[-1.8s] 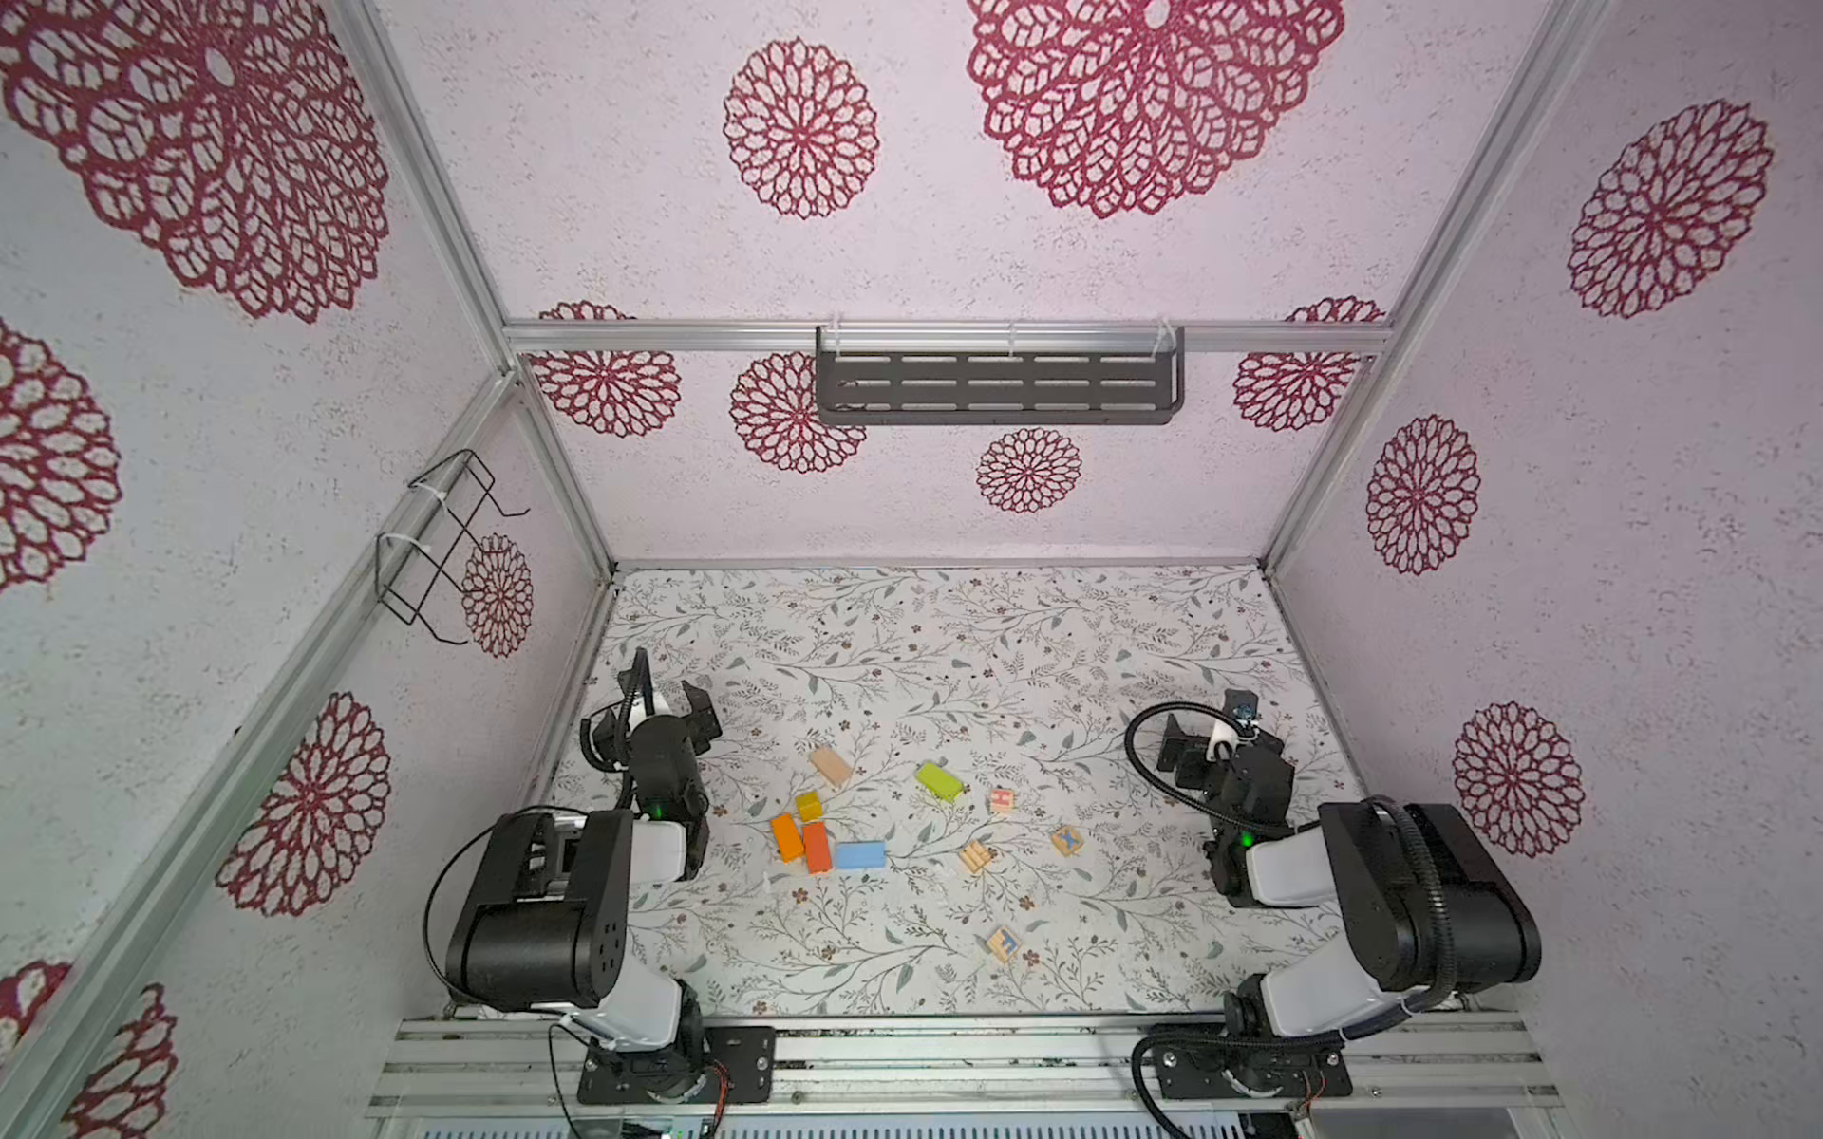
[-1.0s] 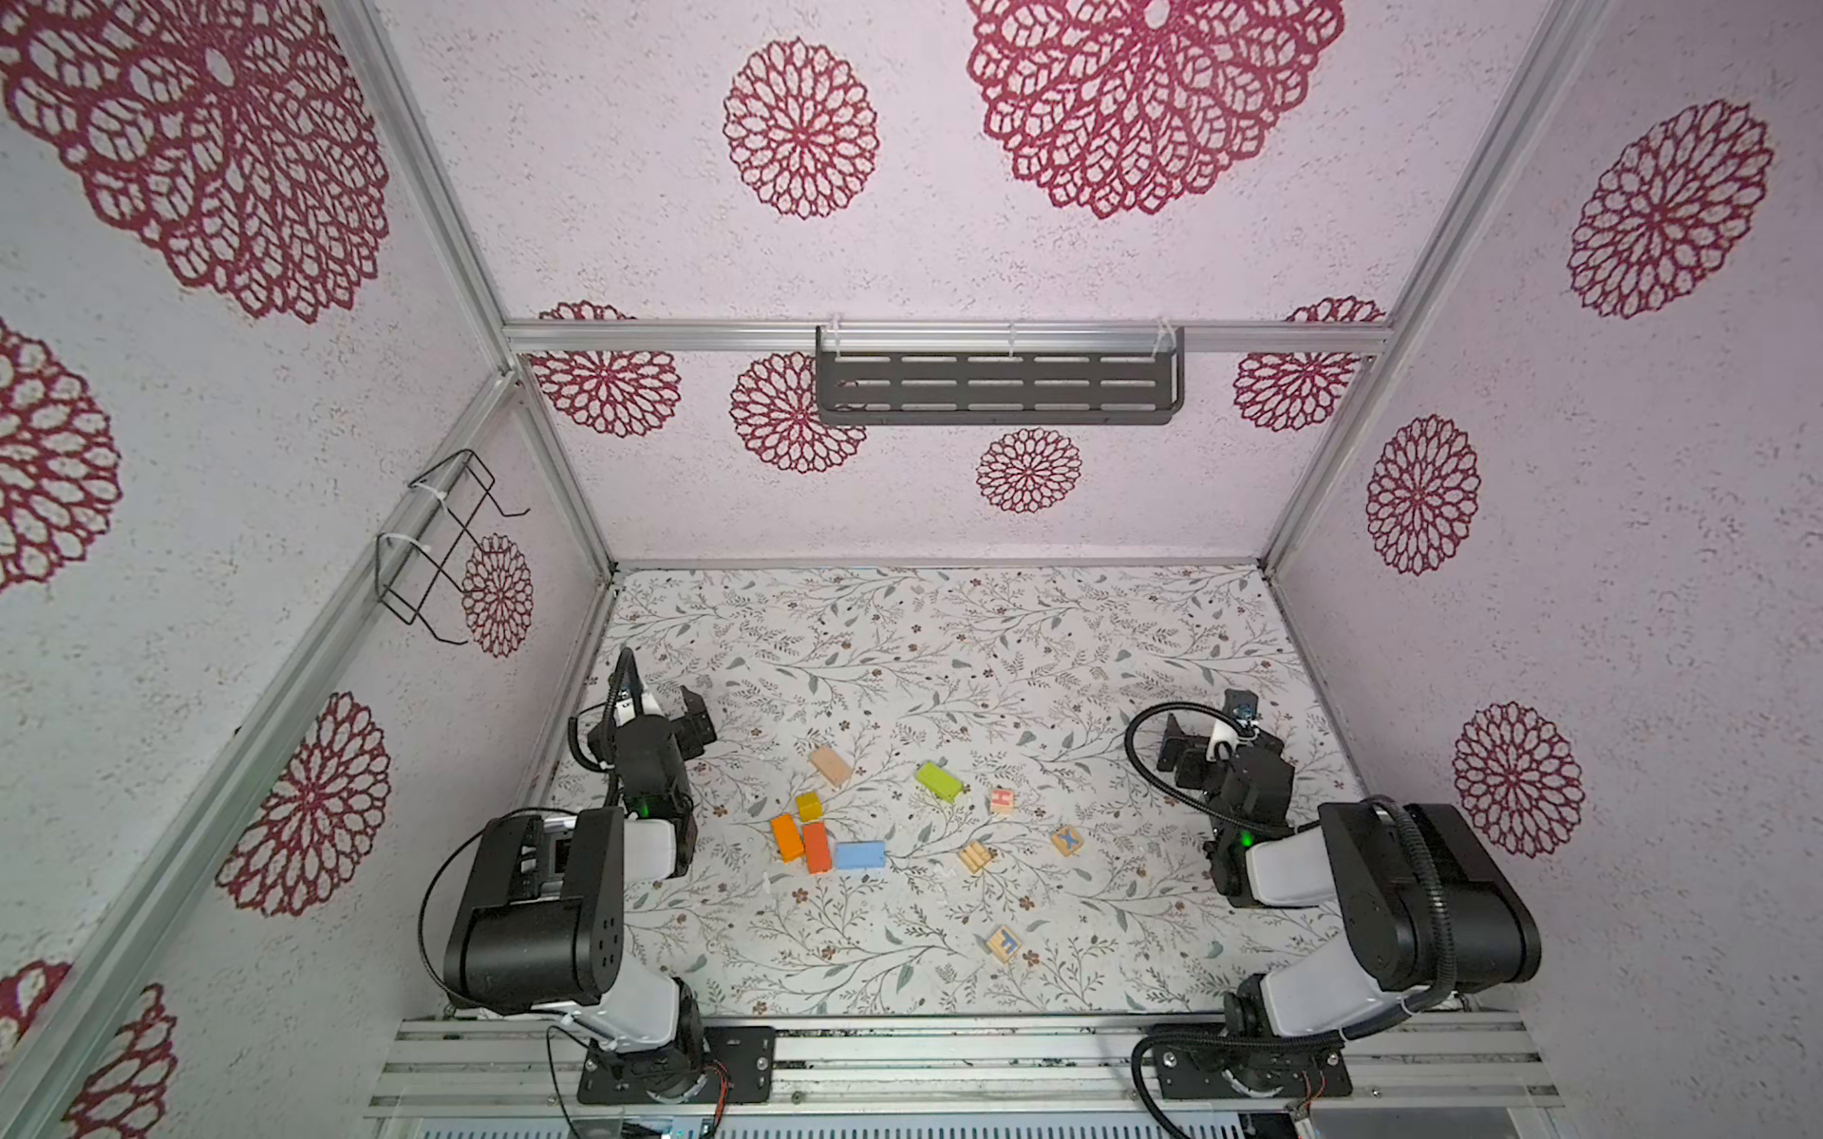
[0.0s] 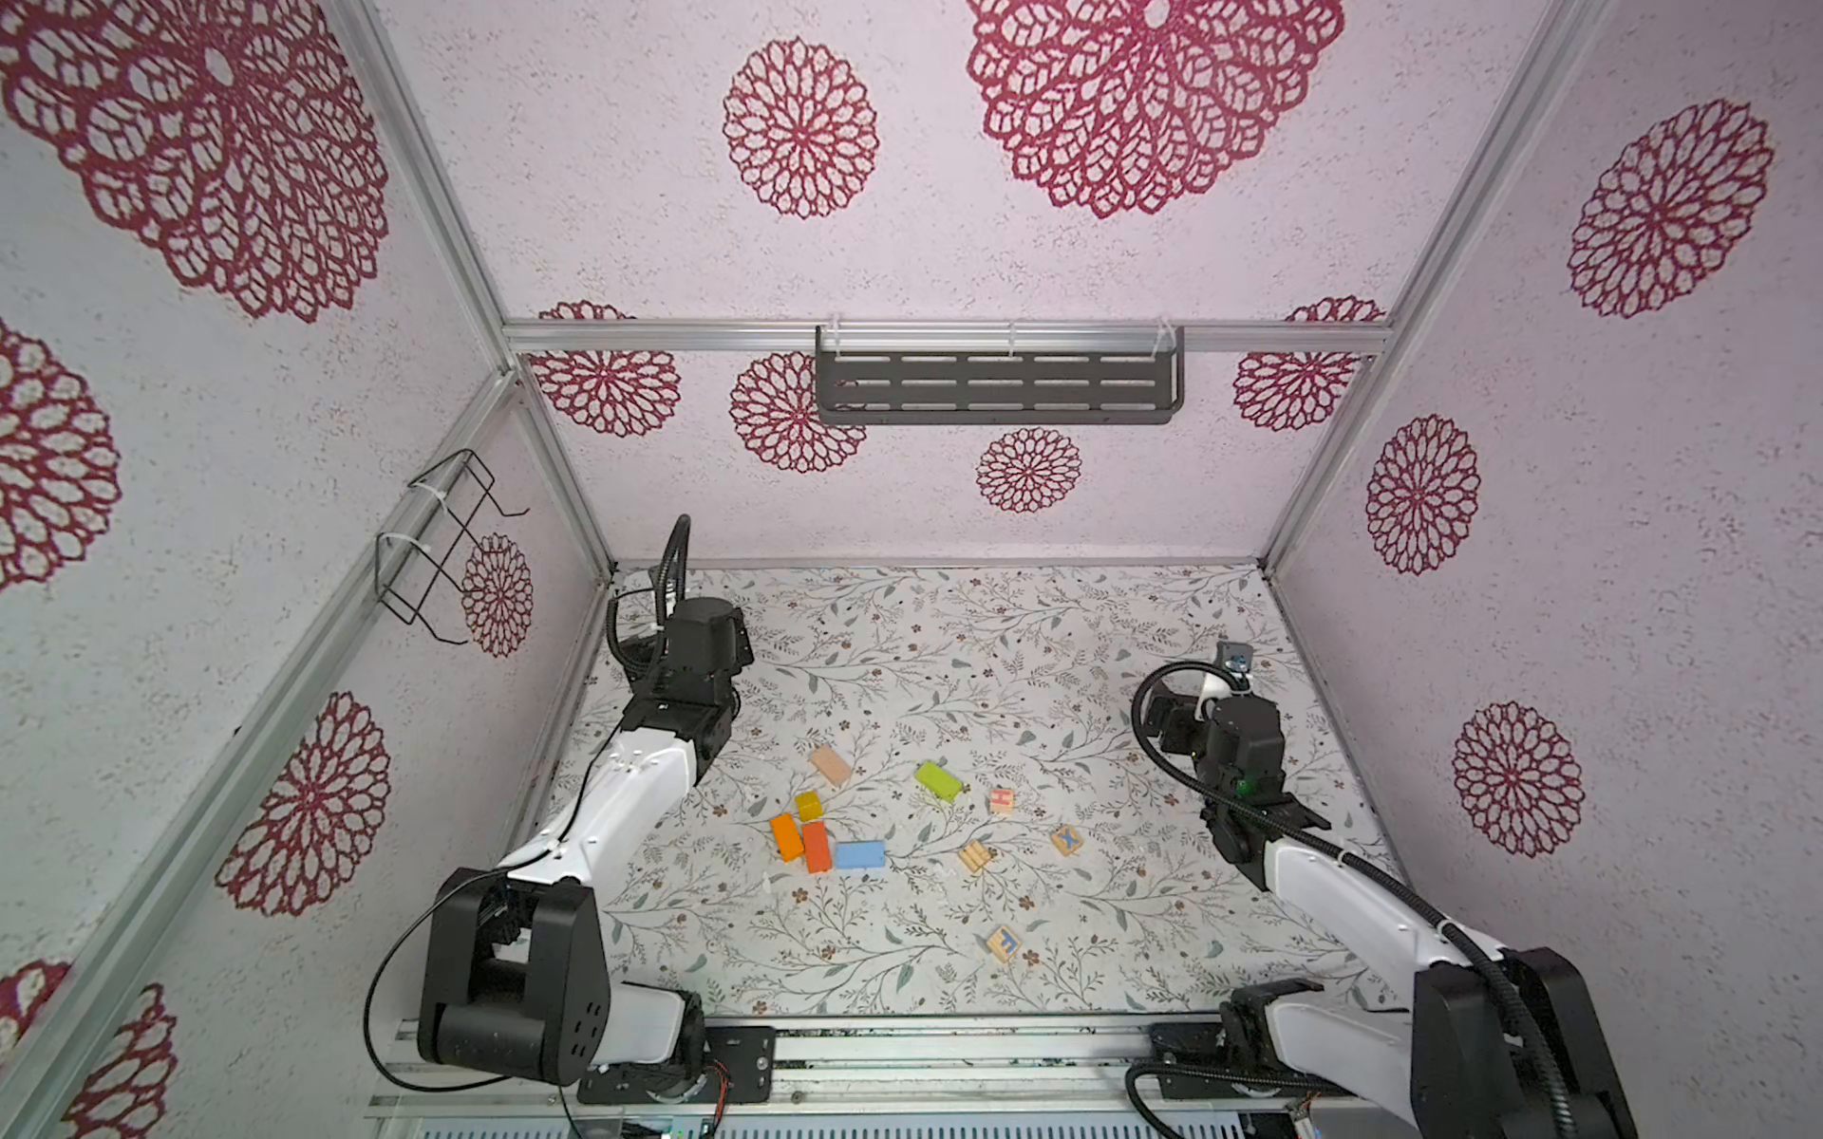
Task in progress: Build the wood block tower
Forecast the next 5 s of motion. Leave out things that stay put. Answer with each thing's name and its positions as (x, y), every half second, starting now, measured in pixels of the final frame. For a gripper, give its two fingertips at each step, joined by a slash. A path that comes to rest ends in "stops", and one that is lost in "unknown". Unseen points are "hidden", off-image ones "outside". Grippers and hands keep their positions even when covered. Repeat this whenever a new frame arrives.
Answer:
green block: (937, 780) (937, 780) (937, 780) hidden hidden hidden hidden hidden (1043, 728) stops
robot's left gripper: (639, 642)/(714, 619) (714, 706)/(791, 685) (727, 785)/(800, 761) (722, 807)/(794, 783) (725, 803)/(797, 779) (726, 802)/(798, 778) (746, 777)/(817, 754) (774, 762)/(843, 743) stops
robot's right gripper: (1156, 683)/(1230, 692) (1067, 711)/(1124, 699) (991, 761)/(1030, 740) (929, 790)/(963, 758) (927, 793)/(948, 771) (930, 782)/(944, 769) (951, 738)/(968, 730) (1025, 723)/(1044, 721) (1030, 718)/(1050, 717) stops

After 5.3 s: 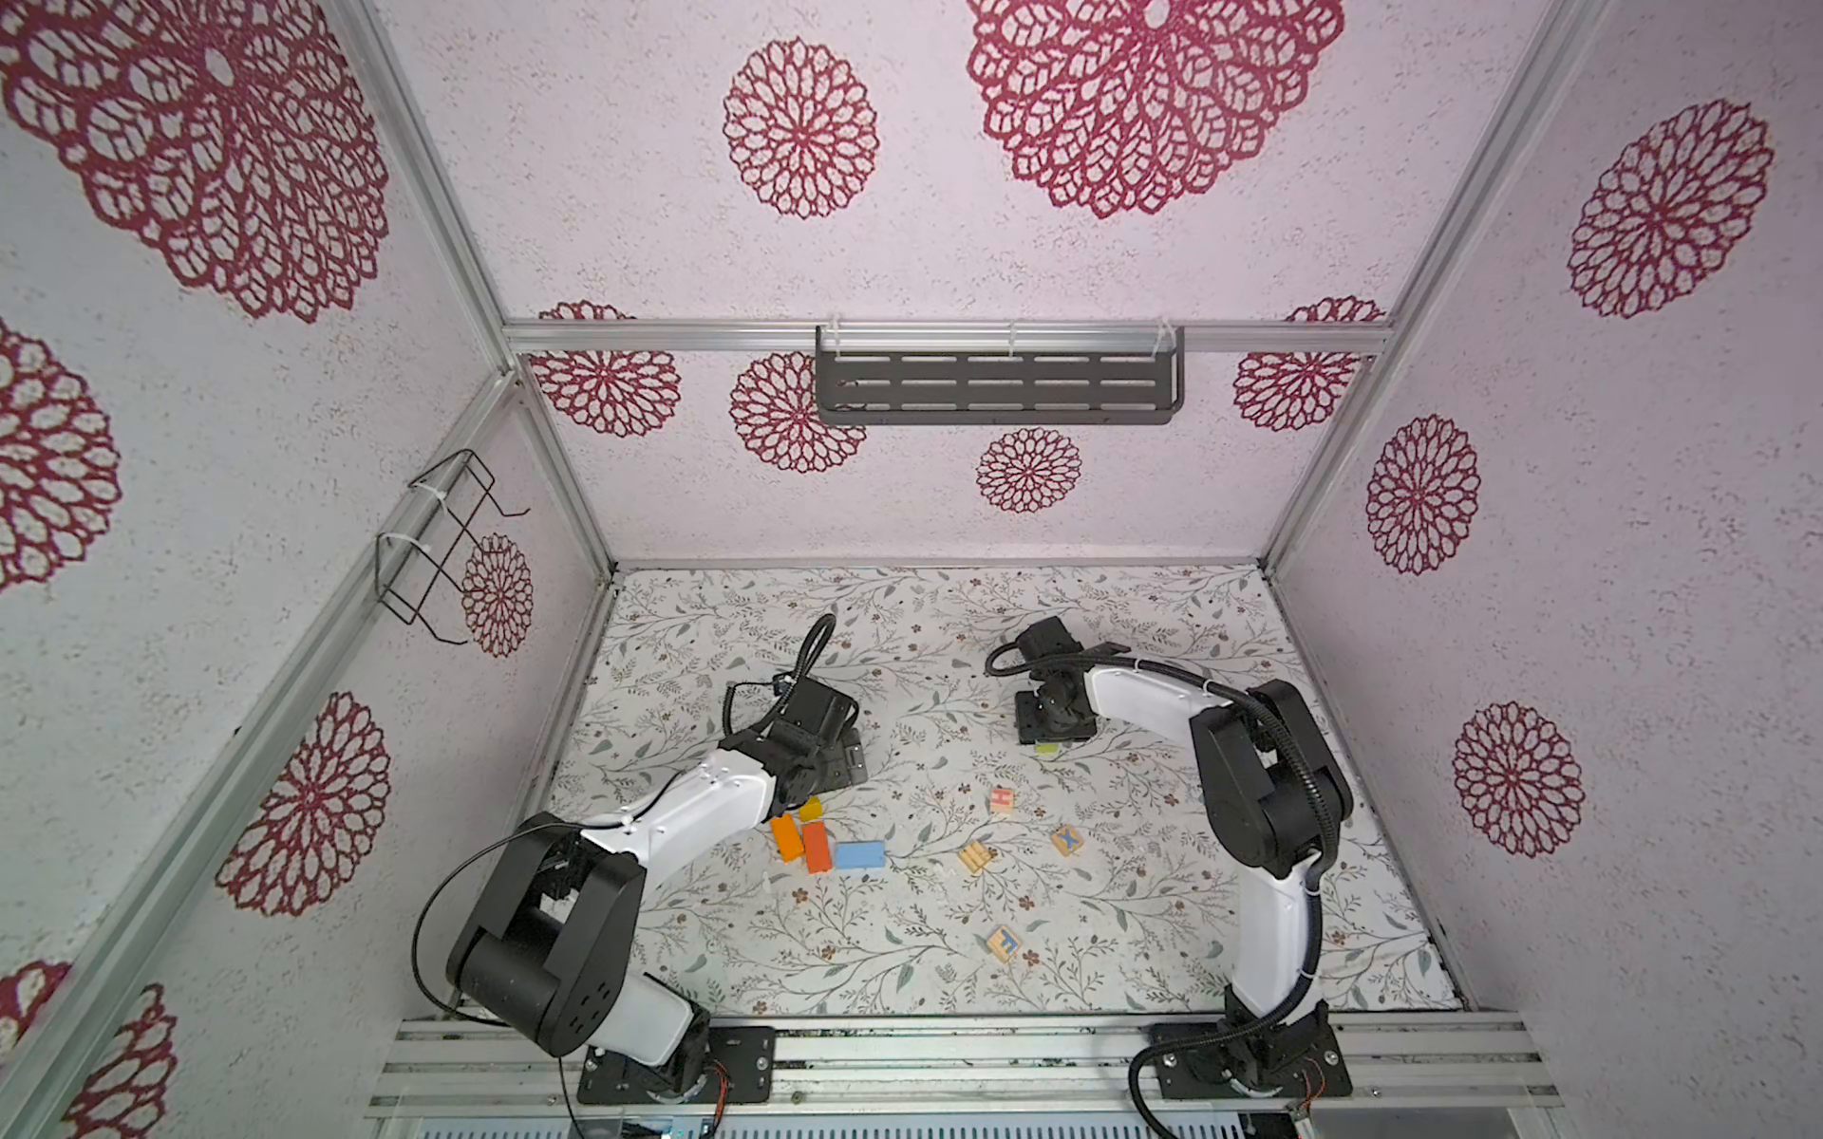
robot's left gripper: (783, 775)/(851, 758) (805, 757)/(855, 744) (808, 765)/(854, 751) (800, 775)/(844, 760) (813, 770)/(842, 760) (823, 765)/(843, 758) (863, 726)/(884, 721) (924, 707)/(944, 703) (946, 716)/(966, 711) (974, 729)/(994, 726) (980, 730)/(1001, 726)
robot's right gripper: (1025, 731)/(1060, 729) (1040, 712)/(1079, 712) (1058, 710)/(1100, 712) (1057, 707)/(1098, 709) (1057, 705)/(1099, 707) (1058, 702)/(1100, 704) (1072, 699)/(1116, 706) (1084, 699)/(1129, 711) (1091, 690)/(1135, 704) stops

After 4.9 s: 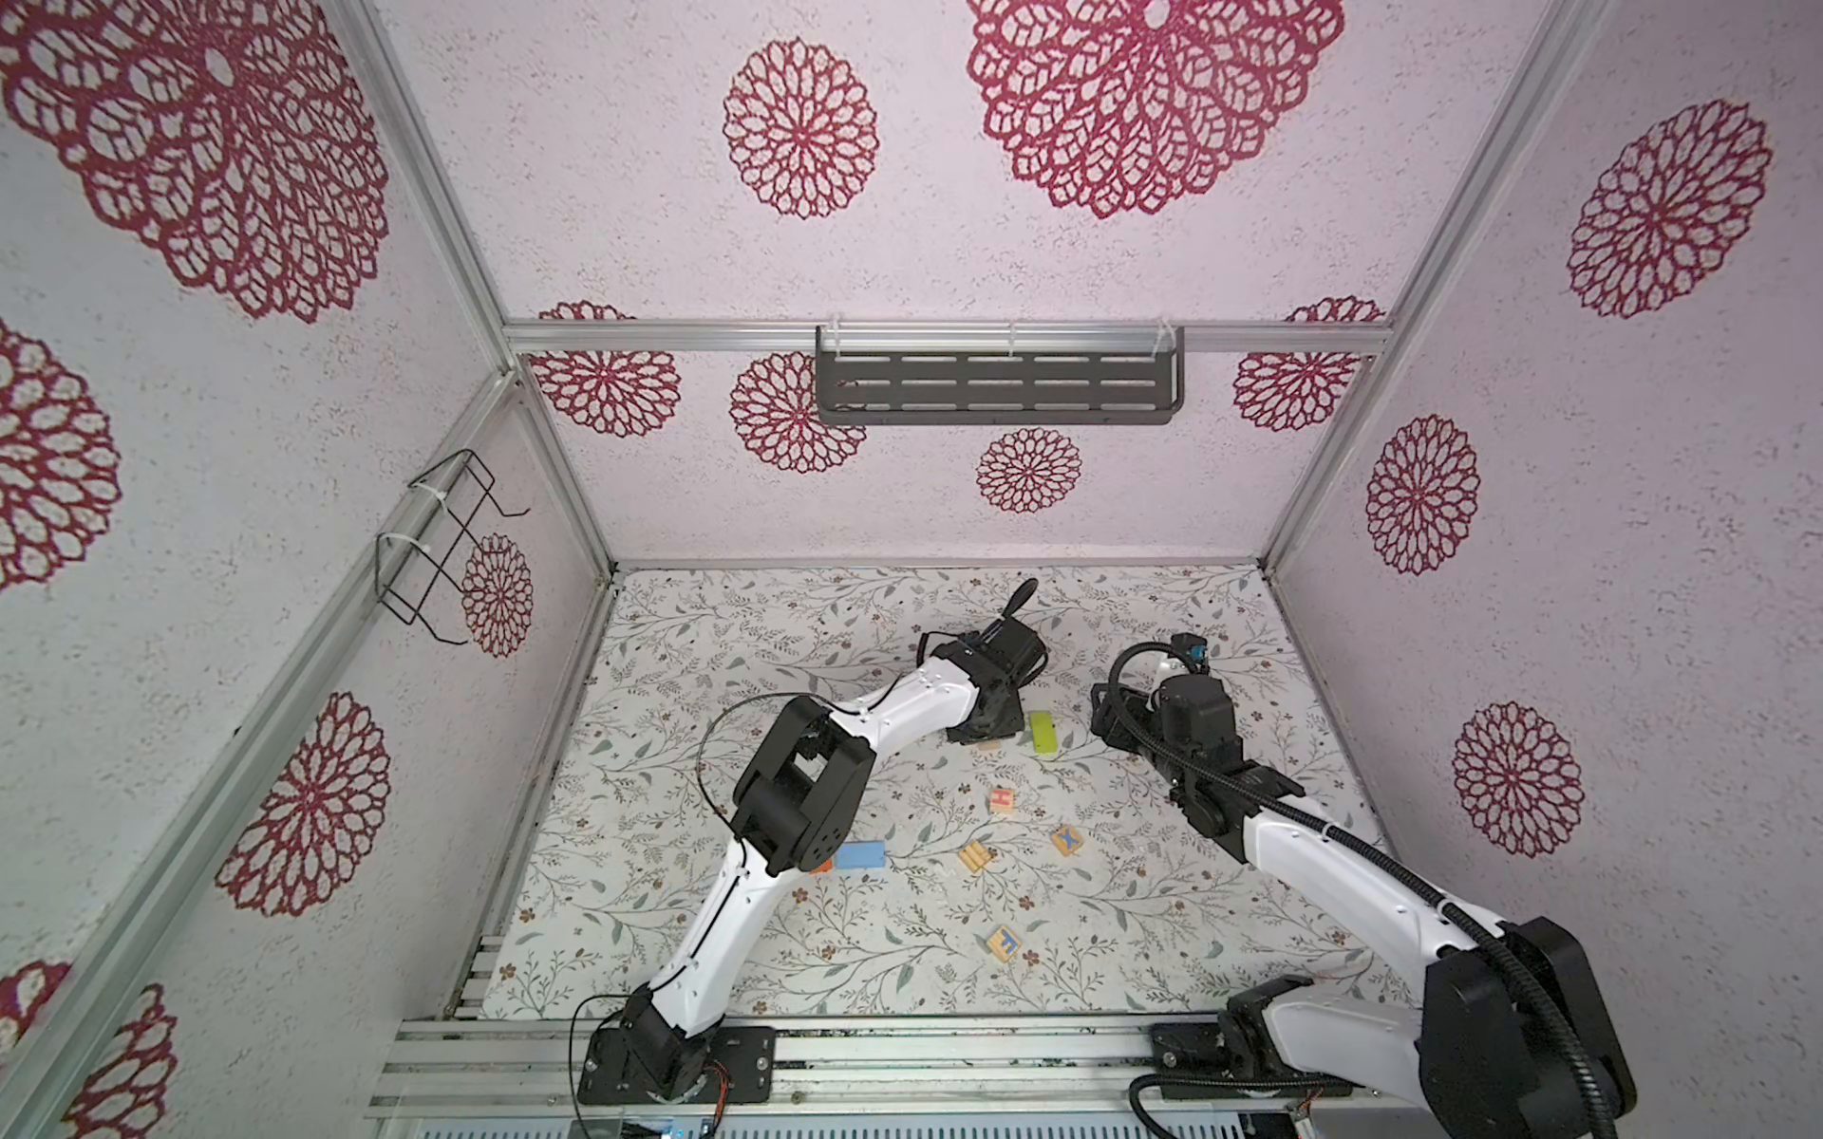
robot's left gripper: (979, 730)/(1000, 727) (989, 734)/(1010, 730) (999, 735)/(1019, 732) (994, 738)/(1026, 732) (957, 735)/(1016, 729) (838, 716)/(909, 702) (745, 789)/(818, 764) (702, 817)/(769, 779) stops
robot's right gripper: (1095, 689)/(1138, 702) (1094, 689)/(1138, 702) (1095, 689)/(1138, 702) (1096, 686)/(1139, 700) (1093, 687)/(1138, 699) (1054, 697)/(1098, 698) (953, 787)/(986, 762) (890, 855)/(912, 815) (872, 875)/(886, 838) (873, 868)/(880, 849) (893, 869)/(901, 849)

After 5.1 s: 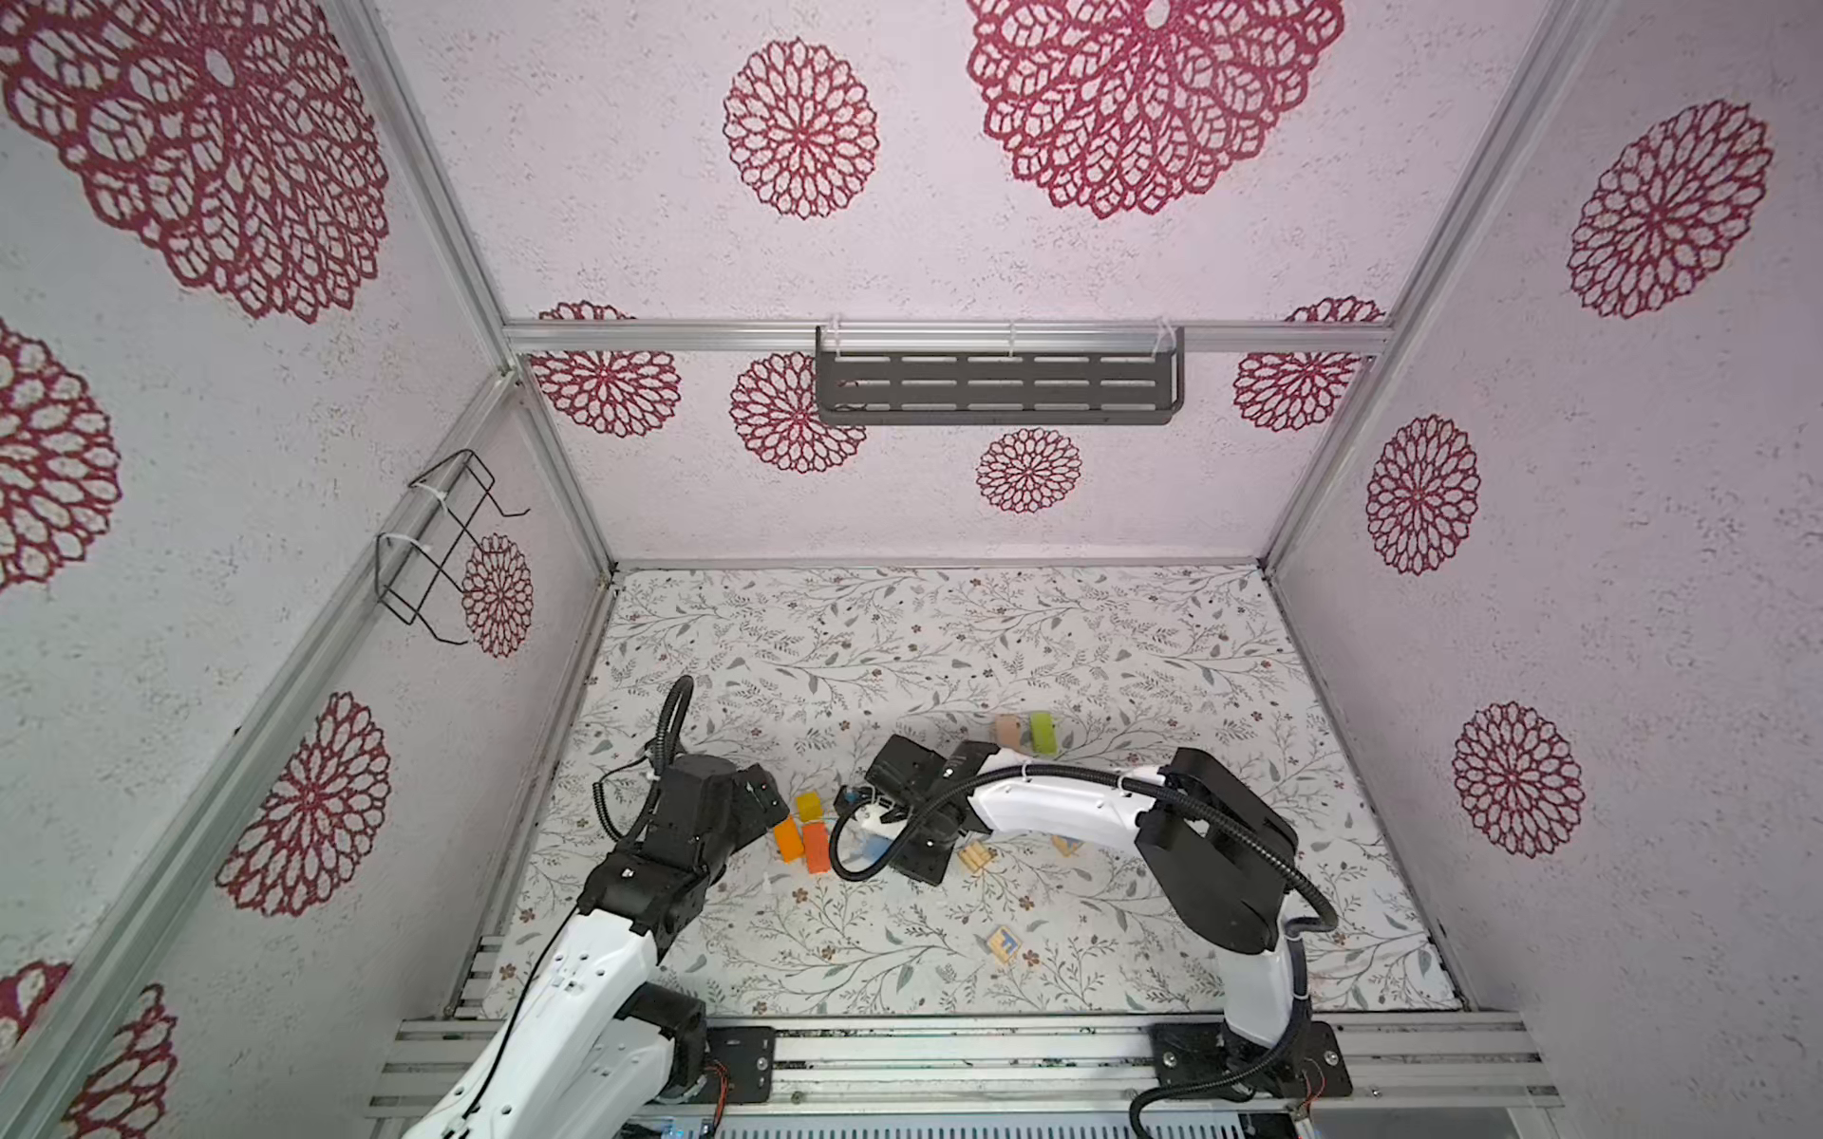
blue block: (880, 849) (949, 803) (949, 797) (949, 797) (949, 797) (949, 797) (949, 797) (949, 797) (960, 780) hidden hidden
robot's left gripper: (710, 820)/(772, 781) (737, 785)/(800, 749) (749, 768)/(811, 734) (765, 740)/(832, 716) (858, 734)/(909, 738) (929, 763)/(971, 781) (939, 784)/(971, 801) (948, 789)/(966, 799) (966, 760)/(982, 772) (991, 720)/(1005, 735) (1004, 710)/(1011, 728)
robot's right gripper: (907, 869)/(914, 849) (957, 823)/(967, 801) (975, 808)/(991, 776) (979, 785)/(1002, 756) (1061, 724)/(1100, 720) (1097, 717)/(1133, 730) (1101, 710)/(1138, 727) (1101, 710)/(1138, 728) (1103, 709)/(1147, 733) (1115, 708)/(1156, 734) (1118, 703)/(1159, 729)

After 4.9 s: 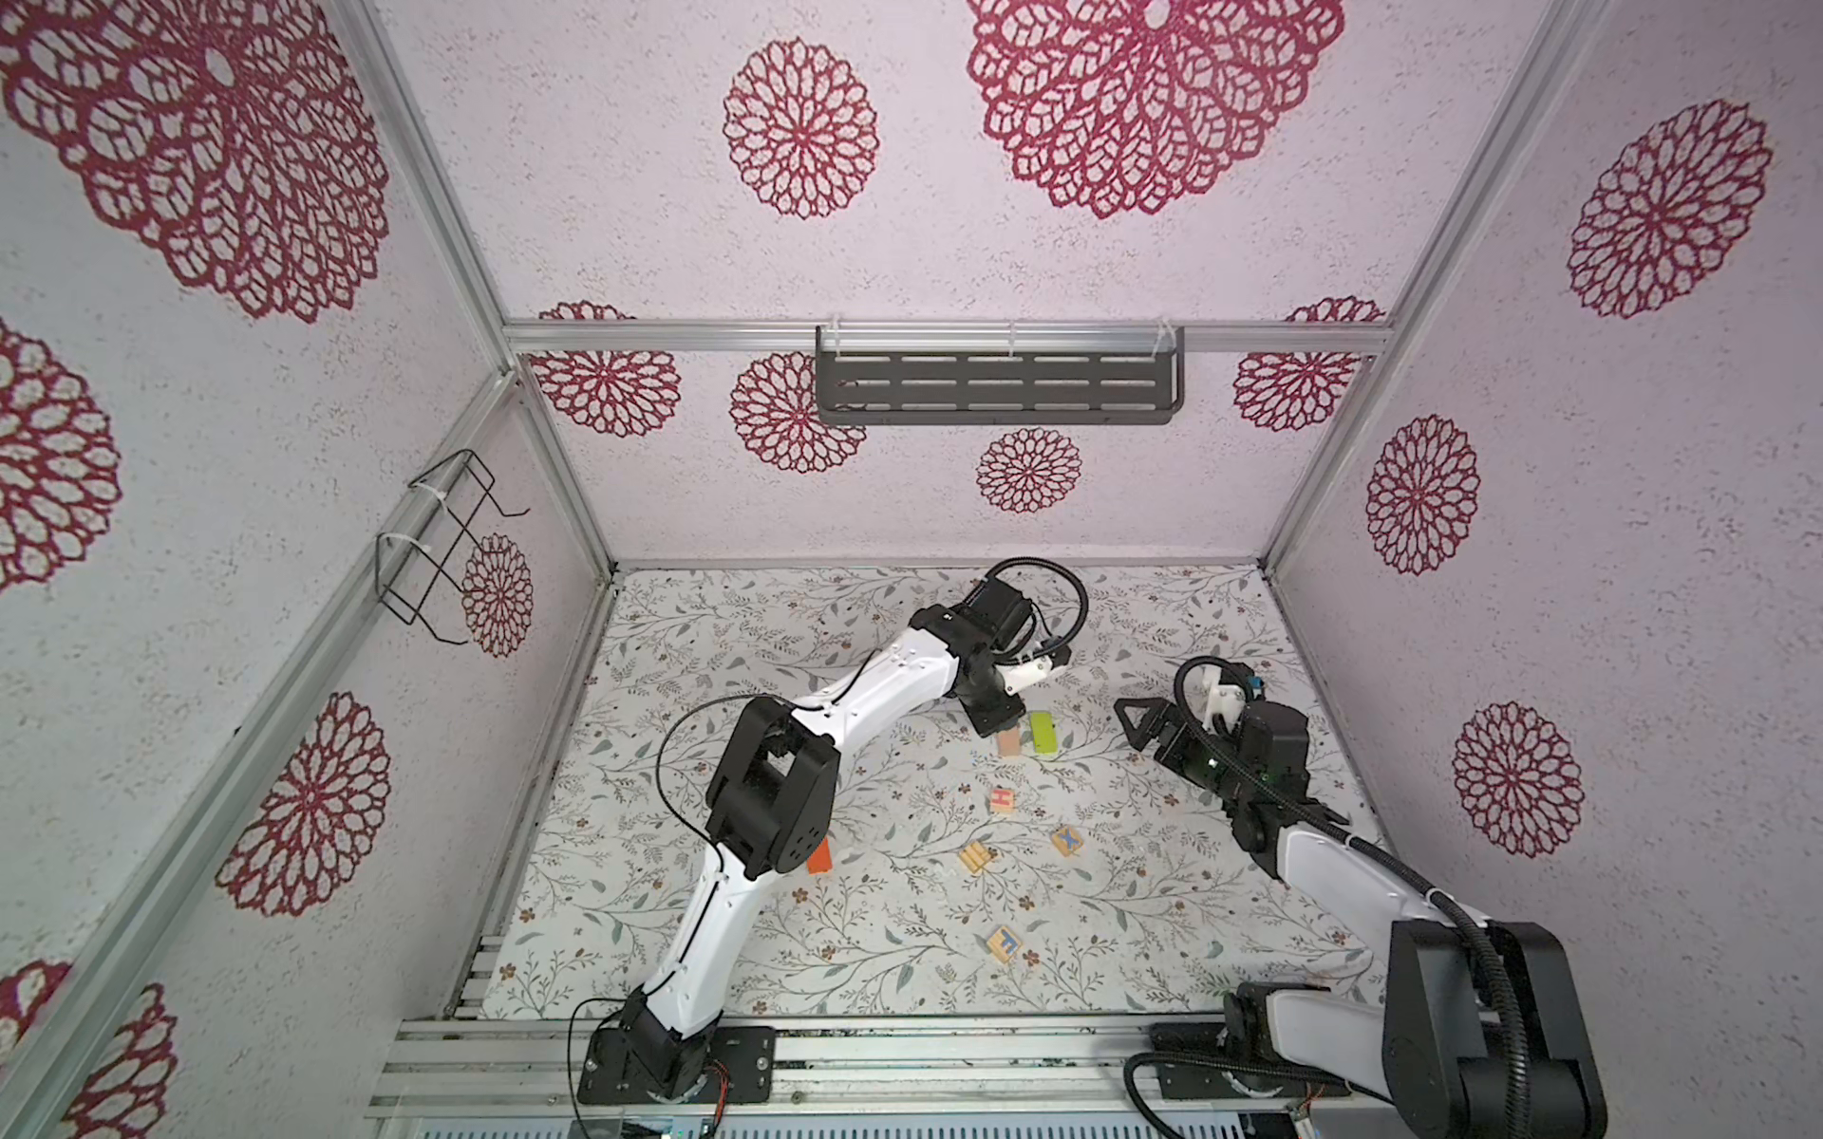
robot's left gripper: (1003, 709)/(1012, 726) (1022, 700)/(1027, 719) (1025, 715)/(1027, 733) (1031, 712)/(1033, 731) (1035, 708)/(1036, 726) (1033, 702)/(1035, 729) (1028, 693)/(1031, 732) (1005, 668)/(1016, 732) (895, 629)/(955, 674) (709, 724)/(788, 704) (654, 816)/(719, 772)
robot's right gripper: (1117, 704)/(1159, 730) (1117, 704)/(1157, 730) (1116, 704)/(1156, 731) (1116, 706)/(1156, 734) (1115, 710)/(1155, 739) (1118, 709)/(1157, 737) (1120, 709)/(1160, 738) (1134, 710)/(1178, 739) (1070, 705)/(1120, 715) (908, 781)/(959, 764) (816, 853)/(860, 828)

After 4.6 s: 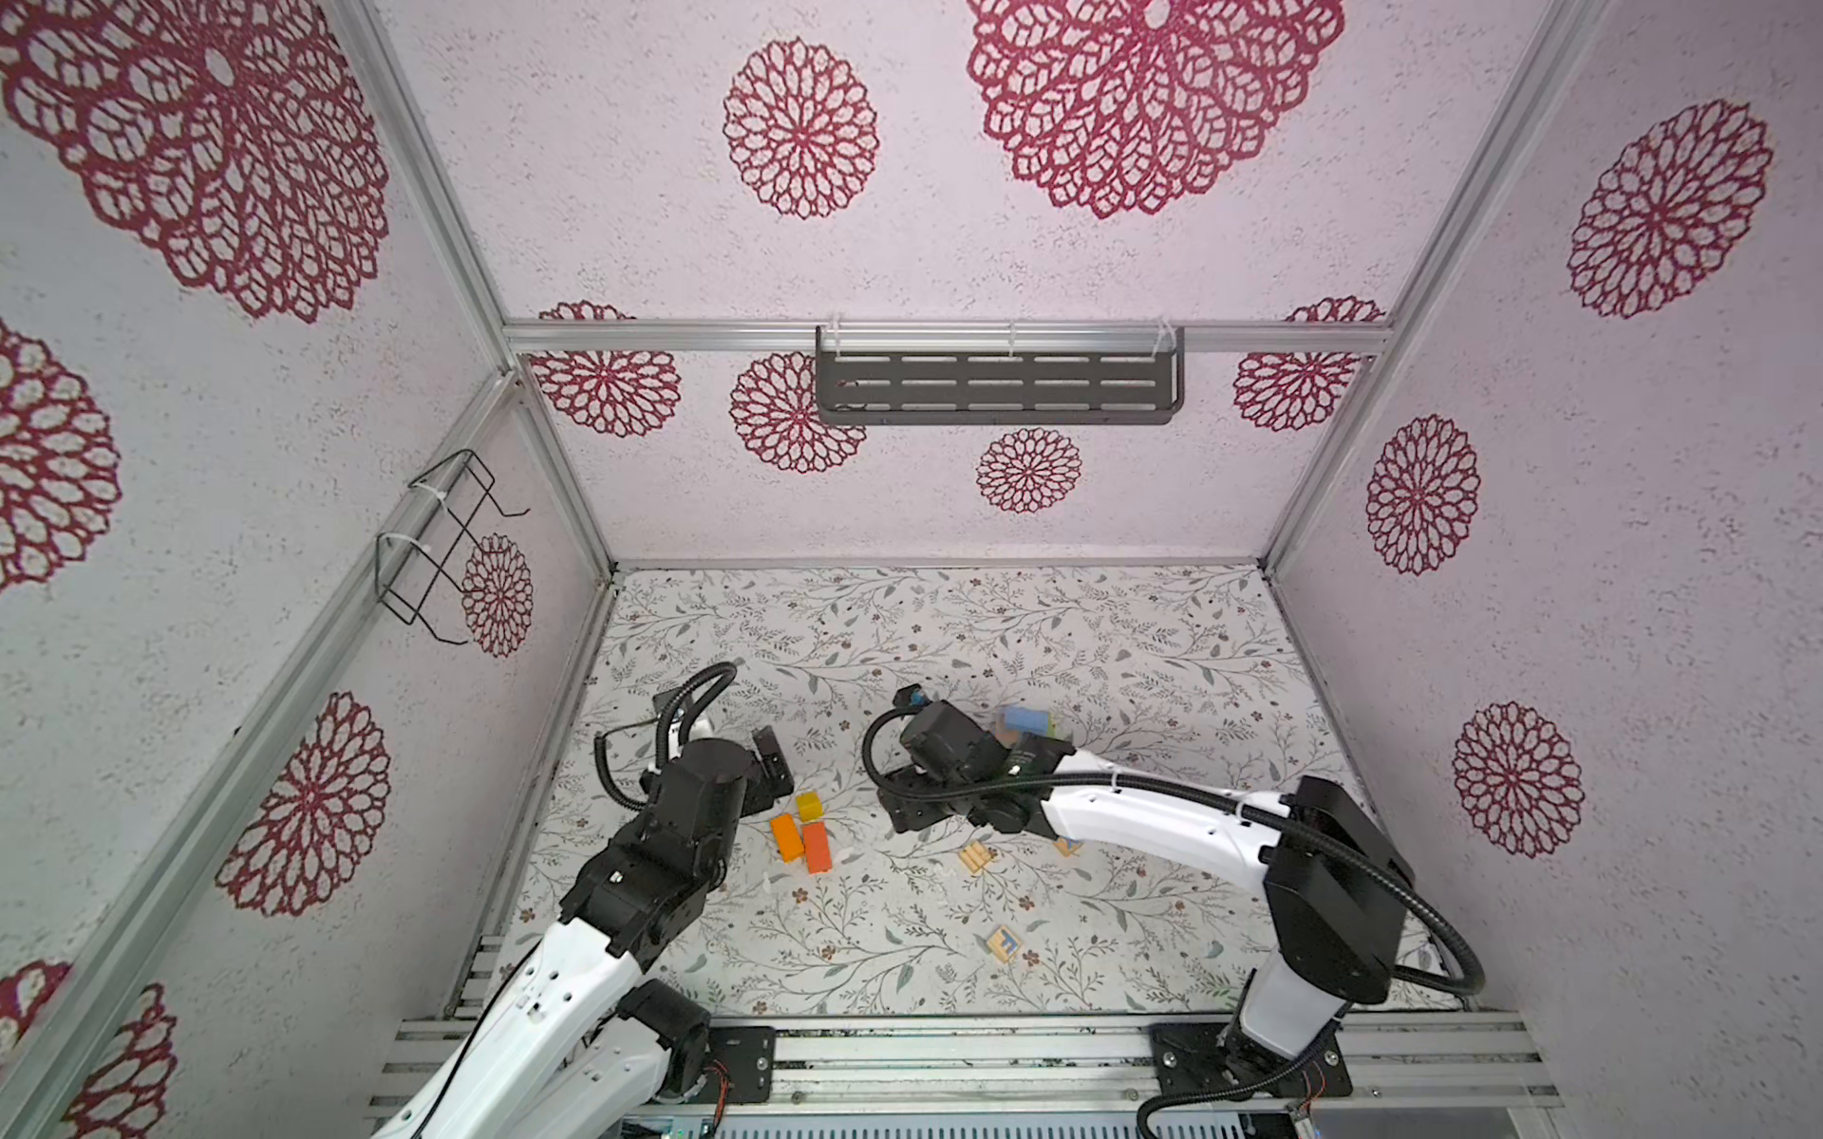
robot's left gripper: (694, 757)/(771, 733) (658, 824)/(721, 779) (671, 833)/(731, 787) (684, 829)/(744, 785) (711, 811)/(776, 777) (788, 763)/(821, 756) (819, 793)/(848, 798) (825, 810)/(856, 822) (814, 814)/(853, 831) (807, 812)/(846, 831) (821, 824)/(847, 838)
robot's right gripper: (882, 795)/(933, 775) (810, 860)/(852, 835) (807, 864)/(846, 841) (825, 854)/(864, 830) (874, 816)/(913, 799) (943, 775)/(984, 766) (1018, 757)/(1067, 756) (1039, 743)/(1086, 748) stops

